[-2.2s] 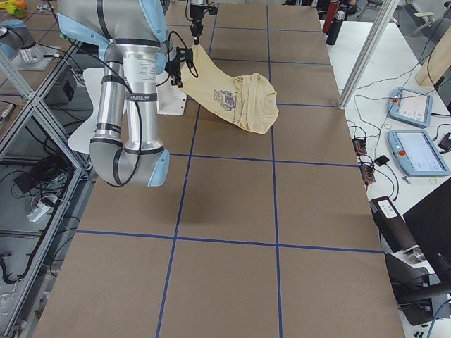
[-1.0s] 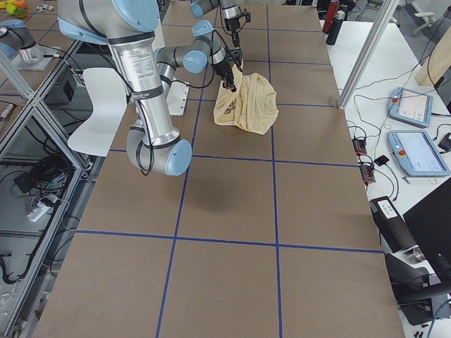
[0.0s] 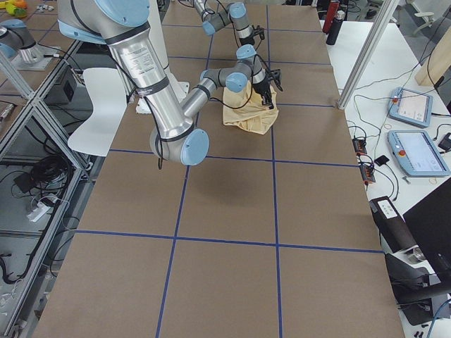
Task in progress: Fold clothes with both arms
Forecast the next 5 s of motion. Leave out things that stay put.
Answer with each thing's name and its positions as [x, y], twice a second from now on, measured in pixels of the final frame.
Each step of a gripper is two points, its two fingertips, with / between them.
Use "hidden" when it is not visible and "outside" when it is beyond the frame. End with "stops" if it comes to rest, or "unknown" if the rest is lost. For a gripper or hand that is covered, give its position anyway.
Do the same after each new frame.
robot's left gripper: [255, 66]/[255, 67] [257, 70]/[257, 70] [261, 68]/[261, 68] [264, 65]/[264, 66] [262, 62]/[261, 67] [254, 61]/[252, 68] [241, 69]/[237, 75] [232, 76]/[229, 80] [230, 79]/[229, 81] [230, 78]/[230, 79] [250, 69]/[250, 69]
robot's right gripper: [272, 109]/[272, 109] [276, 111]/[276, 111] [280, 109]/[280, 110] [281, 110]/[281, 111] [283, 103]/[284, 111] [280, 103]/[283, 116] stops

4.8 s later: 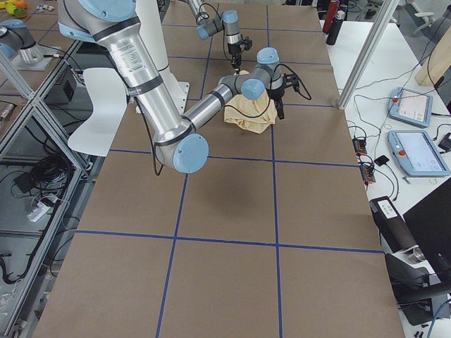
pale yellow shirt: [250, 103] [259, 91] [265, 88] [271, 86] stops
robot's left gripper: [239, 74]/[239, 74] [267, 63]/[267, 64] [294, 67]/[294, 68] [302, 60]/[300, 63] [297, 45]/[292, 52] stops
robot's right gripper: [279, 105]/[282, 118] [279, 105]/[281, 118] [278, 104]/[281, 117] [274, 100]/[276, 113] [273, 88]/[272, 100] [268, 92]/[267, 100] [265, 97]/[264, 104] [263, 99]/[262, 104] [262, 102]/[262, 102] stops

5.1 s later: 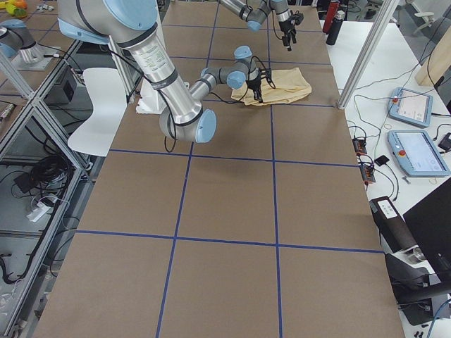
pale yellow shirt: [271, 87] [267, 91] [264, 95] [260, 99] stops
robot's right gripper: [261, 102]/[261, 102] [258, 107]/[258, 107] [249, 110]/[249, 110] [238, 110]/[238, 110] [239, 107]/[239, 108] [249, 93]/[249, 101] [249, 95]/[250, 104] [247, 99]/[248, 105] [243, 100]/[244, 105] [241, 101]/[243, 105] [242, 103]/[242, 103]

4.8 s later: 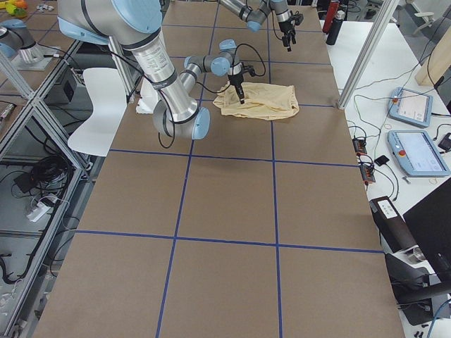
robot's left gripper: [294, 45]/[289, 52] [293, 45]/[289, 52] [293, 46]/[289, 53] [293, 46]/[289, 53] [293, 46]/[289, 53] [290, 47]/[286, 53] [263, 62]/[259, 67] [242, 75]/[240, 81] [234, 81]/[232, 86] [231, 84]/[229, 88] [226, 87]/[226, 87]
robot's right gripper: [242, 102]/[242, 104] [243, 103]/[243, 103] [242, 111]/[242, 111] [236, 119]/[236, 119] [237, 113]/[239, 118] [241, 96]/[243, 107] stops

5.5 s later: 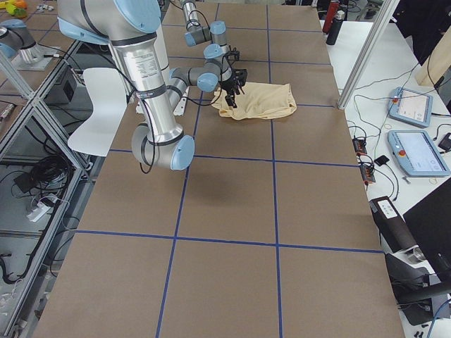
pale yellow shirt: [254, 100] [254, 100] [254, 100] [254, 100] [247, 100] [239, 99] [232, 99] [233, 100] [234, 101] [238, 102] [242, 103]
robot's left gripper: [226, 86]/[226, 87] [226, 87]/[225, 87] [225, 87]/[225, 87] [225, 87]/[225, 87] [225, 86]/[225, 87] [222, 83]/[222, 83] [205, 76]/[205, 76] [204, 71]/[204, 71] [218, 71]/[218, 72] [234, 74]/[234, 74] [248, 77]/[248, 77]
robot's right gripper: [238, 95]/[235, 108] [236, 99]/[231, 110] [236, 105]/[231, 115] [234, 106]/[231, 113] [232, 108]/[232, 108] [224, 104]/[224, 105] [207, 95]/[207, 95] [212, 90]/[211, 91] [229, 94]/[229, 95] [239, 95]/[239, 96] [250, 99]/[250, 100]

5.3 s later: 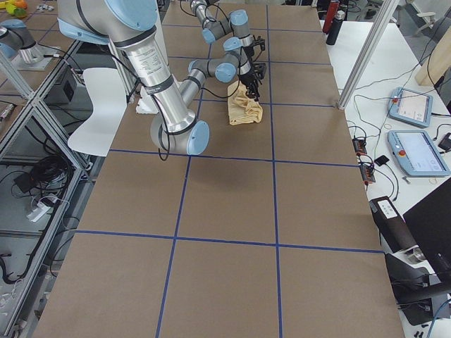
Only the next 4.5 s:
robot's left gripper: [253, 78]/[253, 79] [262, 64]/[260, 69] [265, 34]/[259, 41] [274, 0]/[267, 10] outside outside outside outside outside outside
robot's right gripper: [257, 98]/[257, 100] [269, 91]/[267, 103] [271, 102]/[272, 117] [266, 145]/[272, 163] [230, 205]/[231, 228] [216, 216]/[213, 240] [214, 215]/[211, 240] [222, 209]/[220, 234] stops

